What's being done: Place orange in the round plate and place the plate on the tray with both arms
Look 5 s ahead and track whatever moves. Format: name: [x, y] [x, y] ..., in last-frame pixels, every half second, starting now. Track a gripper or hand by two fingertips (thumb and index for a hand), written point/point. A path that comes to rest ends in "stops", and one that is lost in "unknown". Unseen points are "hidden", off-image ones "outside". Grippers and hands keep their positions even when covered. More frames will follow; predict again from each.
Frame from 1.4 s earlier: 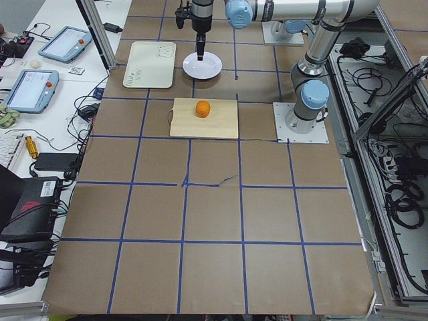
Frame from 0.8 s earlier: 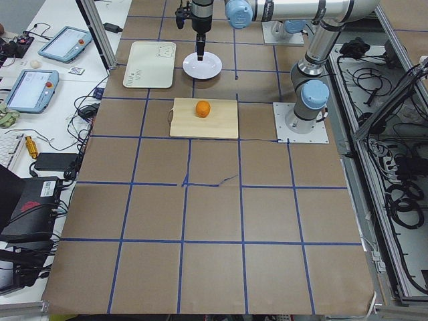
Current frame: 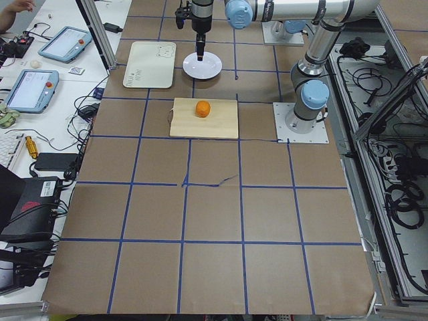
orange: [203, 108] [203, 108] [203, 108] [203, 108] [203, 108] [203, 108] [203, 108] [203, 108] [203, 108] [198, 95] [193, 79]
human hand: [31, 10]/[35, 5] [20, 18]/[22, 17] [9, 26]/[9, 28] [3, 31]/[2, 34] stops
robot's left gripper: [200, 61]/[201, 48] [200, 62]/[201, 48] [200, 62]/[200, 48] [200, 66]/[199, 52] [205, 89]/[203, 75] [206, 107]/[203, 92] [203, 112]/[201, 98] [202, 114]/[201, 99] [202, 115]/[201, 101] [202, 115]/[201, 104] [186, 96]/[186, 85]

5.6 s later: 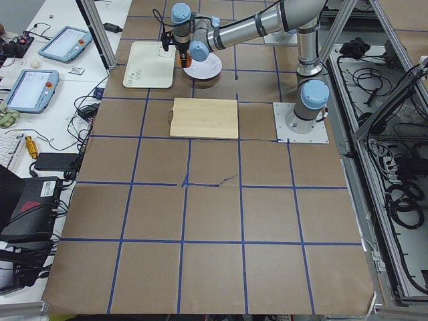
orange: [186, 60] [194, 59] [196, 62] [197, 66] stops
robot's left gripper: [185, 67]/[183, 56] [195, 66]/[193, 55] [196, 65]/[193, 51] [185, 68]/[182, 54] [187, 70]/[185, 56] [199, 68]/[196, 54] [203, 65]/[200, 52] stops
robot's right gripper: outside outside outside outside [193, 13]/[195, 7] [200, 40]/[201, 36] [203, 55]/[205, 52] [204, 59]/[206, 56] [204, 60]/[207, 57] [205, 63]/[208, 61] [205, 64]/[207, 62]

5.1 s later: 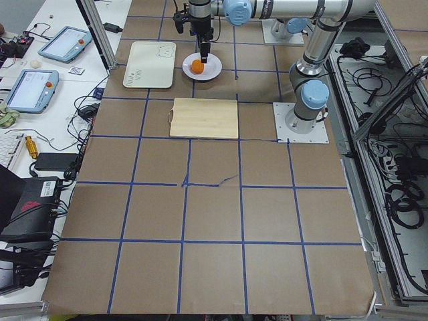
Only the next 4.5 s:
orange: [197, 67] [196, 68] [182, 66] [167, 63] [151, 60] [150, 62] [151, 63] [150, 60] stops
white round plate: [202, 66] [200, 66] [187, 64] [172, 61] [158, 59] [154, 60] stops
robot's right gripper: [205, 64]/[206, 62] [204, 62]/[204, 62] [198, 58]/[198, 58] [180, 50]/[180, 50] [161, 52]/[161, 52] [161, 56]/[161, 56] [156, 50]/[160, 48] [156, 29]/[161, 24] outside outside

